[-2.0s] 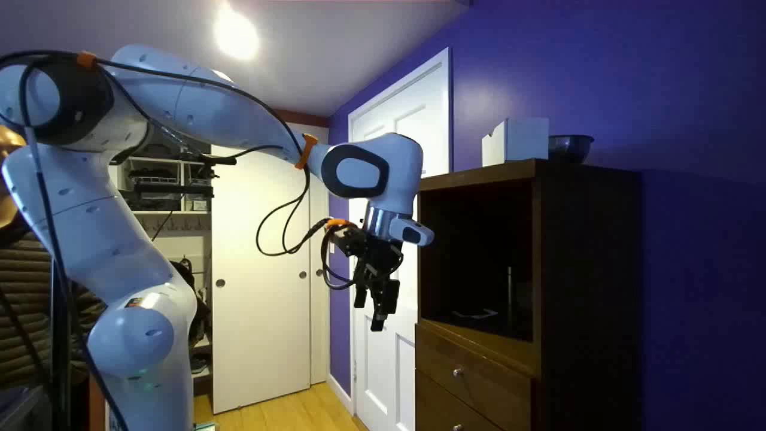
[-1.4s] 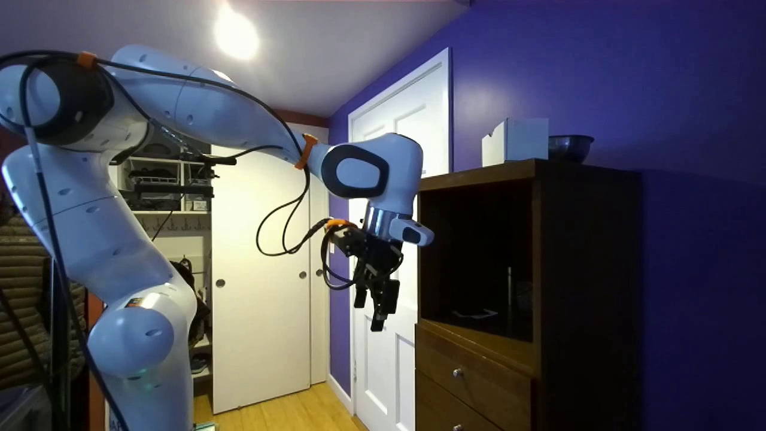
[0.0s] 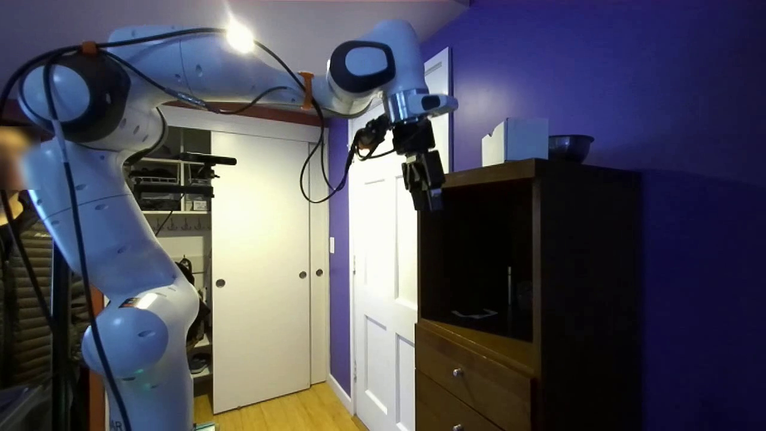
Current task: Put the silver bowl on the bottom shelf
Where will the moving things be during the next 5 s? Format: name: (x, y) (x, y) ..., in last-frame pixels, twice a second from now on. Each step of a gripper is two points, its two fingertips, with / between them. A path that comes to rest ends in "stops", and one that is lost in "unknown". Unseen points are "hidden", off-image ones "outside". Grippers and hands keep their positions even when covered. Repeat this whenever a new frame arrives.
gripper: (438, 210)/(422, 211) (457, 177)/(439, 183) (469, 138)/(456, 146) (493, 86)/(475, 102) (518, 111)/(494, 124) (513, 115)/(487, 129) (506, 149)/(476, 159) (512, 142)/(483, 155) (518, 149)/(488, 164) (522, 165)/(506, 173) (523, 162)/(521, 163)

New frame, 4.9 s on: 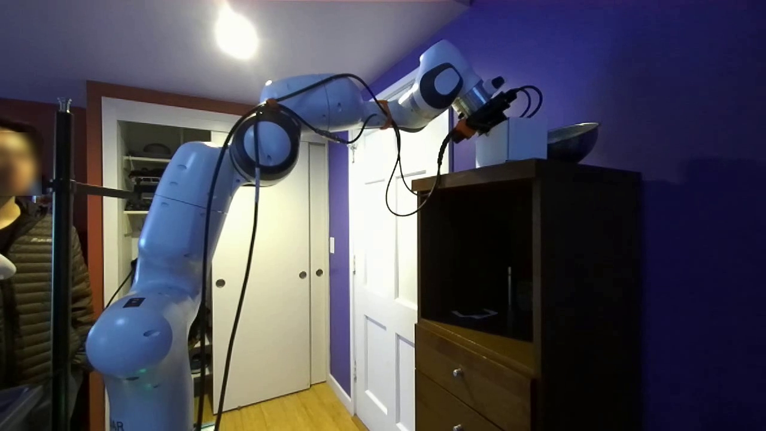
silver bowl: (558, 144) (538, 135) (509, 111) (472, 73) (431, 81) (378, 136) (366, 217) (378, 275) (387, 297) (410, 303) (433, 294)
gripper: (522, 163)/(520, 165) (518, 157)/(516, 158) (480, 129)/(478, 131) (449, 82)/(448, 84) (416, 89)/(414, 90) (366, 137)/(365, 138) (364, 210)/(364, 210) (376, 269)/(375, 267) (371, 288)/(370, 287) (393, 297)/(391, 297) (412, 287)/(410, 288)

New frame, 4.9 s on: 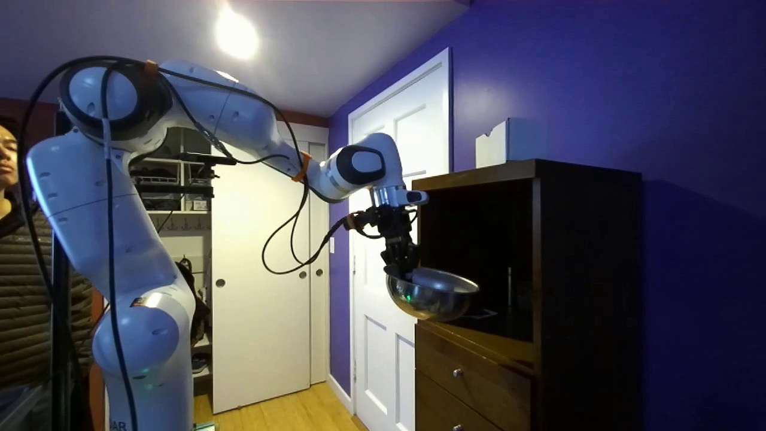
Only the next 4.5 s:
silver bowl: (432, 295) (440, 291) (448, 287) (461, 290) (472, 295) (475, 302) (478, 308) stops
gripper: (409, 289)/(408, 289) (419, 282)/(417, 283) (420, 289)/(418, 289) (429, 299)/(427, 300) (446, 298)/(444, 299) (447, 302)/(444, 303) (448, 307)/(442, 310) (467, 296)/(444, 305) (456, 264)/(428, 280) (416, 265)/(389, 278)

